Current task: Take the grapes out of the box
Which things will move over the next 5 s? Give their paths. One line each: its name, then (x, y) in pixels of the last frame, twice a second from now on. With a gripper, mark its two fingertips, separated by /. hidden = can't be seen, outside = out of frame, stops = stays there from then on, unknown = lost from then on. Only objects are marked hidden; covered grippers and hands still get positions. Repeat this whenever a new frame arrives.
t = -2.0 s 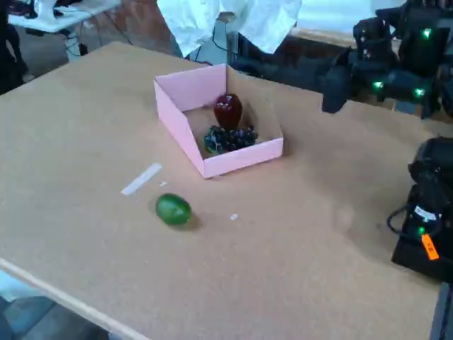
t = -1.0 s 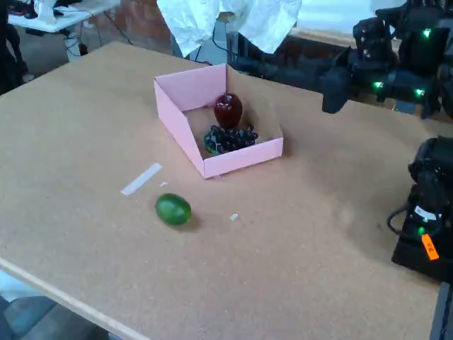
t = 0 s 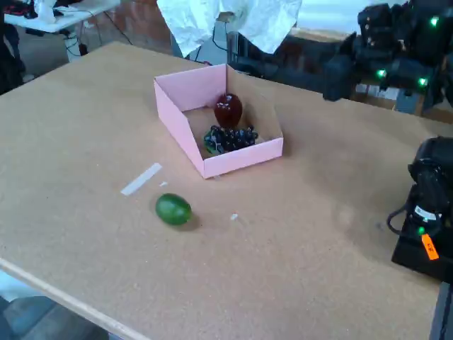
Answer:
bunch of dark grapes: (230, 140) (230, 140) (230, 140) (230, 140) (230, 140) (230, 140) (230, 140) (228, 139) (218, 136) stops
pink cardboard box: (216, 120) (216, 120) (216, 120) (216, 120) (216, 120) (216, 120) (216, 120) (213, 120) (204, 118) stops
dark red apple: (228, 110) (228, 110) (228, 110) (228, 110) (228, 110) (228, 110) (228, 110) (225, 110) (213, 107) stops
gripper: (305, 48)/(306, 48) (293, 15)/(316, 2) (253, 6)/outside (223, 60)/(246, 43) (216, 105)/(236, 89) (224, 120)/(244, 105) (229, 133)/(249, 118) (229, 150)/(246, 134) (214, 138)/(230, 121) (206, 124)/(223, 108) (205, 131)/(222, 116)

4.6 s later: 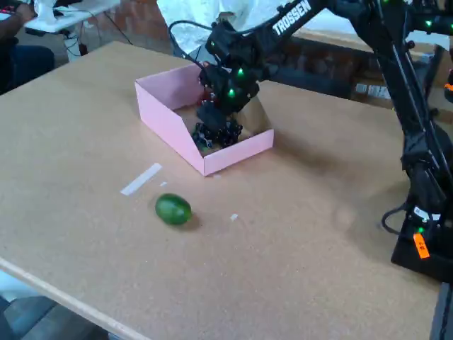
bunch of dark grapes: (217, 135) (216, 134) (216, 134) (215, 131) (212, 118) (209, 104) (201, 86) (192, 67) (199, 64) (207, 85) (242, 130)
gripper: (206, 127)/(223, 112) (206, 133)/(222, 117) (218, 139)/(228, 120) (221, 131)/(224, 125) (221, 128)/(223, 123) (215, 92)/(218, 86) (214, 60)/(218, 55) (203, 48)/(207, 43) (211, 43)/(215, 38) (218, 61)/(221, 56) (247, 107)/(250, 102)

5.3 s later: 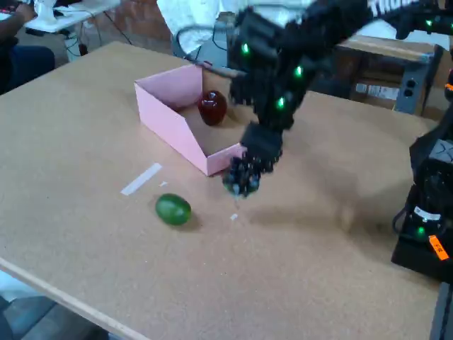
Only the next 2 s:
bunch of dark grapes: (248, 174) (251, 210) (249, 210) (254, 208) (254, 208)
gripper: (253, 152)/(256, 147) (266, 195)/(269, 190) (265, 196)/(268, 191) (251, 195)/(262, 180) (238, 185)/(252, 167)

